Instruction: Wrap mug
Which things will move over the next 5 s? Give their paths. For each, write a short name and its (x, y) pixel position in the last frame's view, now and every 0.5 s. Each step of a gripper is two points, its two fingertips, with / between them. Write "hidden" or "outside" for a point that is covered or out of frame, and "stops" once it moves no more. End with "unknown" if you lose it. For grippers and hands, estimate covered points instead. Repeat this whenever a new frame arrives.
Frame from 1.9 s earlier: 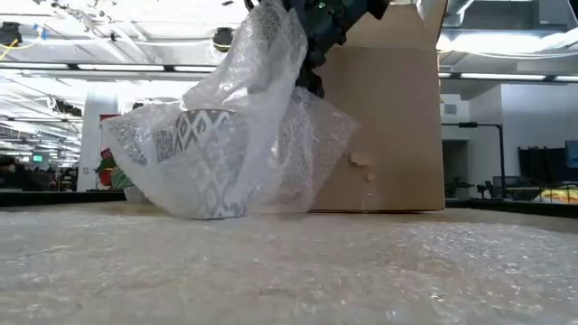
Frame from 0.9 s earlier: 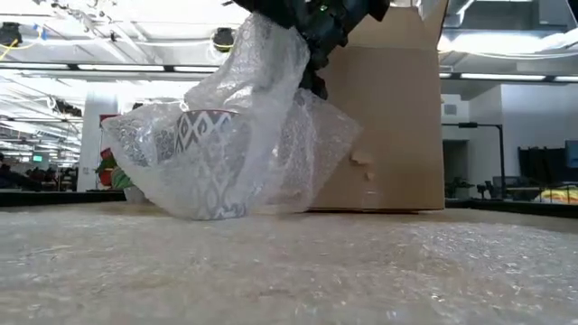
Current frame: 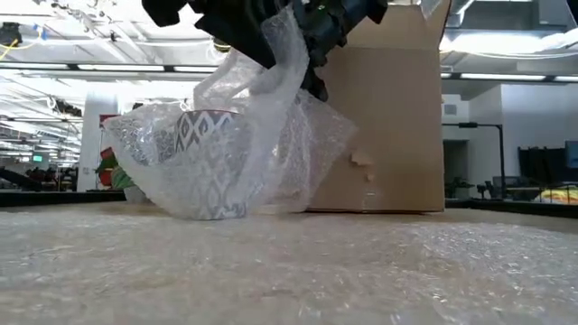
patterned mug: (215, 164) (215, 164) (213, 164) (213, 164) (213, 164) (213, 164) (213, 163) (218, 162) (221, 162) (207, 162) (190, 160)
bubble wrap sheet: (266, 213) (266, 214) (264, 214) (264, 215) (265, 215) (269, 215) (269, 216) (271, 218) (271, 222) (266, 224) (258, 223)
left gripper: (271, 68)/(298, 45) (242, 73)/(280, 43) (198, 69)/(233, 44) (191, 72)/(203, 63) (193, 74)/(196, 70) (199, 74)/(204, 70) (193, 53)/(199, 49) (183, 39)/(191, 32) (164, 43)/(175, 34) (129, 76)/(144, 67) (109, 113)/(126, 105)
right gripper: (239, 116)/(248, 121) (240, 116)/(249, 121) (246, 67)/(250, 71) outside outside (226, 54)/(233, 60) (216, 89)/(226, 95) (218, 124)/(229, 130) (228, 139)/(239, 146) (221, 141)/(230, 150) (212, 139)/(221, 148)

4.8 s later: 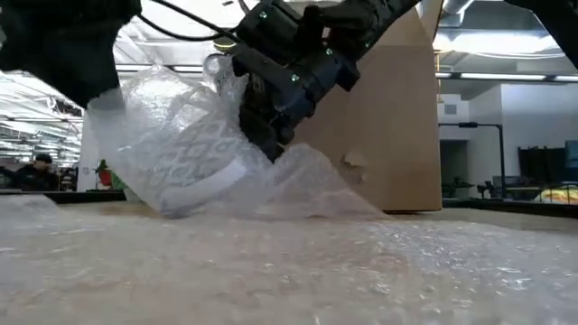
patterned mug: (195, 161) (184, 159) (172, 158) (144, 158) (117, 158) (116, 158) (116, 159) (146, 159) (154, 160) stops
bubble wrap sheet: (260, 224) (255, 222) (249, 221) (242, 220) (235, 221) (234, 222) (233, 223) (237, 219) (239, 237) stops
left gripper: (104, 122)/(122, 114) (117, 100)/(133, 92) (129, 78)/(144, 69) (102, 47)/(116, 37) (73, 28)/(87, 18) (80, 68)/(99, 61) (86, 108)/(110, 105) (81, 91)/(97, 88) (164, 50)/(174, 39) (144, 37)/(153, 27) (148, 16)/(155, 11)
right gripper: (215, 141)/(224, 150) (208, 136)/(217, 145) (202, 132)/(211, 140) (164, 109)/(187, 116) (137, 80)/(172, 85) (179, 44)/(213, 47) (222, 9)/(253, 9) (257, 2)/(281, 17) (260, 10)/(285, 13) (279, 6)/(303, 6) outside

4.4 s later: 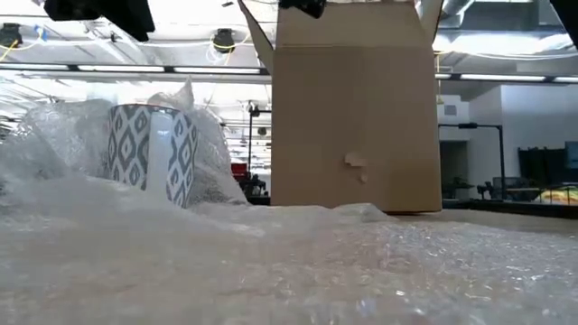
patterned mug: (154, 160) (154, 160) (154, 160) (154, 160) (162, 159) (170, 159) (176, 158) stops
left gripper: (144, 42)/(153, 31) (148, 20)/(155, 14) (159, 30)/(167, 27) (182, 88)/(194, 84) (188, 88)/(199, 81) (193, 87)/(204, 78) (199, 79)/(209, 68) (202, 49)/(212, 38) (197, 63)/(205, 51) (172, 109)/(186, 102) (162, 131)/(178, 127)

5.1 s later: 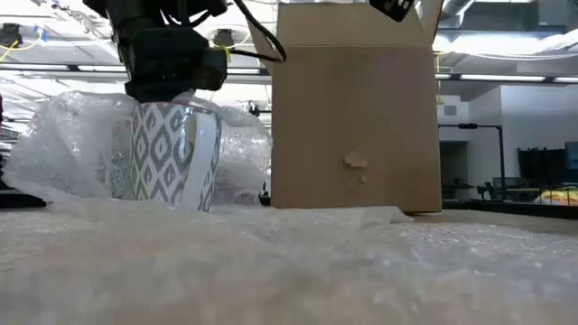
patterned mug: (174, 158) (153, 136) (133, 135) (130, 138) (138, 134) (142, 132) (153, 143) (166, 162) hidden hidden hidden
bubble wrap sheet: (246, 236) (239, 221) (235, 222) (234, 227) (235, 227) (235, 227) (231, 214) (240, 186) (279, 163) stops
left gripper: (161, 135)/(177, 132) (140, 111)/(157, 108) (119, 109)/(136, 106) (115, 112)/(132, 109) (122, 108)/(139, 105) (126, 106)/(142, 103) (138, 116)/(154, 113) (154, 134)/(169, 130) outside outside outside
right gripper: outside (298, 36)/(325, 65) (263, 101)/(305, 121) (236, 169)/(286, 183) (250, 200)/(297, 214) (270, 212)/(306, 228) (261, 160)/(272, 171) (258, 78)/(263, 85) outside outside outside

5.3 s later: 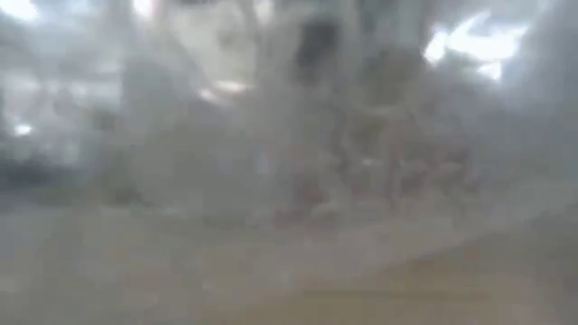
bubble wrap sheet: (280, 162) (280, 162) (280, 162) (280, 162) (280, 162) (281, 164) (282, 166) (282, 168) (282, 179) stops

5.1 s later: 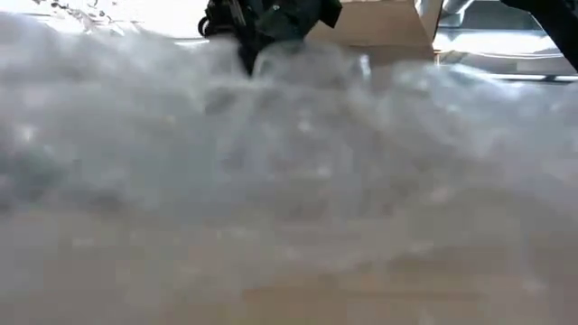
patterned mug: hidden hidden hidden hidden hidden (211, 160) (213, 160) (215, 160) (214, 160) (202, 163) (199, 163)
bubble wrap sheet: (282, 182) (282, 182) (282, 182) (281, 182) (279, 187) (275, 203) (273, 213) (273, 215) (272, 216) (270, 220) (266, 226)
right gripper: (217, 108)/(235, 116) (217, 118)/(233, 124) (221, 131)/(237, 135) (214, 124)/(231, 128) (203, 123)/(221, 126) (203, 129)/(219, 131) (209, 134)/(223, 137) (214, 139)/(226, 143) (210, 128)/(223, 130) (184, 90)/(198, 87) (195, 137)/(210, 140)

